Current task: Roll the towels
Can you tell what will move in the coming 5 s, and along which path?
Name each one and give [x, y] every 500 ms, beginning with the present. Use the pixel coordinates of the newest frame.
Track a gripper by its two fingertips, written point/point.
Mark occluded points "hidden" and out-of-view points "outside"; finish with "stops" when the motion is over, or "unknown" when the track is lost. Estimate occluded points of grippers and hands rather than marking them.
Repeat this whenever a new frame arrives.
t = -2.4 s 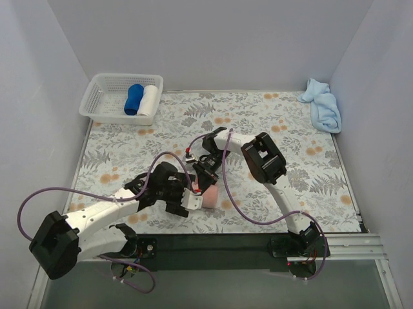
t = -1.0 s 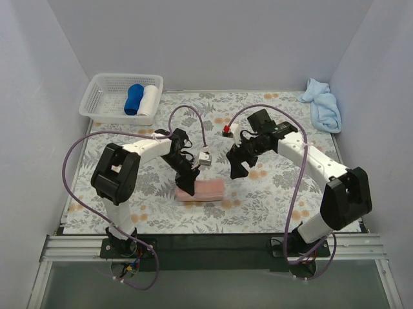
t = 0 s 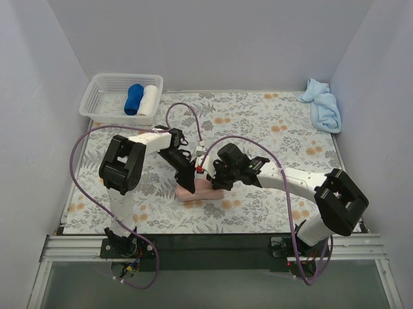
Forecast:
pink rolled towel: [200, 190] [198, 189] [195, 188] [192, 185] hidden hidden hidden [126, 84] [121, 94] [118, 98] [117, 98]
robot's left gripper: [194, 188]/[194, 192] [175, 160]/[179, 179] [189, 173]/[187, 199] [193, 174]/[190, 198] [195, 175]/[193, 190] [196, 176]/[195, 187] [179, 166]/[180, 174] [130, 83]/[136, 87] [110, 89]/[117, 90] [113, 101]/[120, 101] [112, 100]/[125, 100]
robot's right gripper: [214, 186]/[214, 185] [208, 183]/[208, 182] [205, 182]/[206, 181] [205, 180]/[205, 179] [205, 179]/[205, 178] [206, 177]/[206, 177] [226, 161]/[235, 153] [240, 159]/[250, 153] [241, 166]/[251, 160] [241, 169]/[251, 164] [241, 170]/[251, 166]

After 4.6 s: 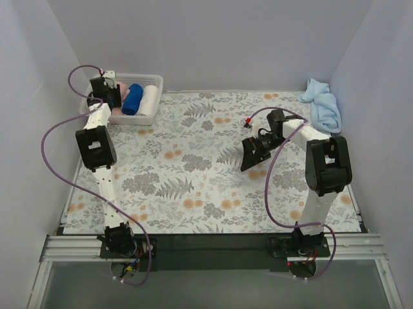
light blue towel: [323, 106] [323, 106] [323, 106] [323, 106] [323, 106] [321, 109] [309, 119] [272, 142] [236, 165] [236, 165] [231, 166]
robot's left gripper: [113, 101]/[120, 101] [112, 100]/[126, 100] [107, 92]/[127, 94] [106, 61]/[128, 73] [148, 106]/[164, 119] [145, 110]/[162, 124] [146, 113]/[163, 125] [156, 137]/[170, 149] [184, 152]/[191, 165] [191, 146]/[198, 157] [188, 145]/[196, 154]
robot's right gripper: [241, 170]/[251, 165] [242, 170]/[251, 166] [242, 169]/[251, 165] [261, 148]/[275, 141] [303, 117]/[322, 112] [313, 125]/[321, 124] [286, 138]/[287, 138] [235, 157]/[241, 152] [244, 166]/[251, 162] [241, 165]/[242, 165] [207, 178]/[207, 177]

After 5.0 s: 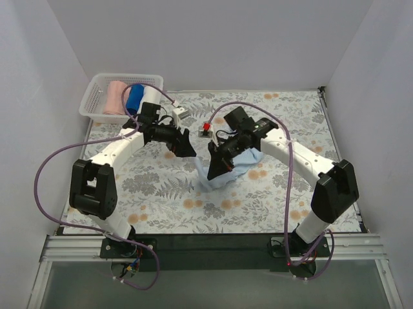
light blue towel: [231, 166] [225, 177] [223, 181] [221, 181] [213, 180] [212, 176] [212, 173] [212, 172] [215, 173] [219, 169] [218, 166]
robot's left gripper: [188, 145]/[196, 154] [187, 163]/[195, 174] [188, 184]/[194, 196] [188, 182]/[189, 183] [169, 158]/[170, 159] [165, 157]/[166, 159] [162, 158]/[163, 159] [161, 158]/[162, 159] [160, 156]/[160, 157] [160, 155]/[160, 157] [157, 152]/[158, 153]
robot's right gripper: [207, 178]/[207, 178] [237, 152]/[242, 147] [249, 157]/[254, 152] [259, 161]/[259, 160] [256, 172]/[257, 172] [261, 148]/[267, 146] [274, 151]/[282, 146] [269, 138]/[275, 136] [281, 150]/[282, 150] [290, 137]/[291, 137] [287, 126]/[290, 128]

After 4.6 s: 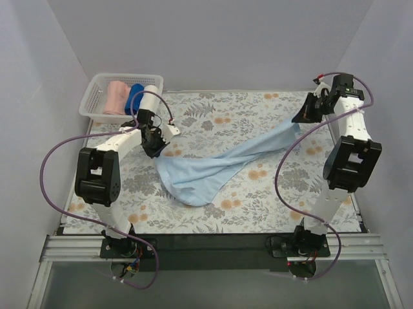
light blue towel: [219, 167] [218, 166] [216, 164] [218, 163] [220, 162] [223, 161] [242, 133] [239, 146] [239, 164] [232, 158] [232, 158]
robot's left gripper: [158, 154]/[159, 156] [157, 152]/[158, 153] [158, 151]/[159, 152] [158, 151]/[159, 152] [158, 149]/[159, 150] [157, 144]/[158, 145] [146, 112]/[148, 114] [128, 117]/[131, 119] [157, 120]/[158, 122] [151, 105]/[162, 117] [154, 163]/[157, 168]
robot's right gripper: [293, 121]/[294, 121] [287, 125]/[292, 128] [295, 128]/[301, 130] [290, 134]/[294, 136] [298, 134]/[298, 134] [319, 123]/[320, 123] [339, 98]/[340, 98] [359, 111]/[360, 111] [314, 123]/[315, 123] [311, 119]/[326, 121] [307, 174]/[311, 174]

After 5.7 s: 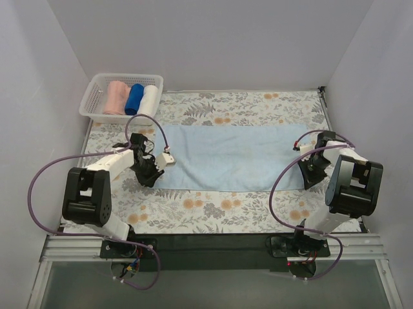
light blue towel: [232, 158] [231, 160] [227, 164] [227, 164] [229, 165] [234, 167] [233, 168] [232, 168] [228, 172] stops
robot's left gripper: [151, 184]/[152, 187] [146, 191]/[147, 194] [143, 199]/[144, 202] [145, 190]/[147, 194] [147, 189]/[148, 192] [144, 201]/[146, 204] [153, 182]/[154, 186] [155, 198]/[156, 201] [140, 204]/[141, 207] [149, 153]/[152, 157] [154, 152]/[156, 154]
robot's right gripper: [306, 188]/[308, 188] [314, 192]/[316, 191] [319, 200]/[321, 199] [310, 177]/[312, 176] [311, 183]/[312, 183] [321, 191]/[323, 190] [311, 197]/[313, 195] [310, 200]/[312, 199] [309, 202]/[311, 200] [300, 161]/[303, 159] [294, 141]/[296, 141]

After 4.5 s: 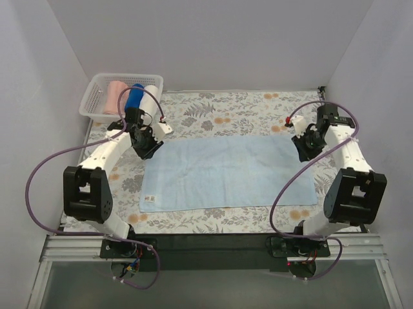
robot's left gripper: [149, 153]/[152, 157] [154, 152]/[156, 154] [148, 146]/[149, 147] [148, 138]/[155, 147] [148, 130]/[152, 134] [141, 128]/[148, 132] [139, 132]/[148, 136] [141, 137]/[150, 140] [142, 138]/[149, 141] [144, 137]/[149, 138] [149, 139]/[151, 140]
robot's right gripper: [300, 161]/[303, 159] [294, 141]/[296, 141] [295, 142]/[297, 142] [290, 135]/[304, 128] [304, 129]/[312, 125] [300, 133]/[306, 131] [295, 136]/[300, 135] [296, 135]/[297, 135] stops

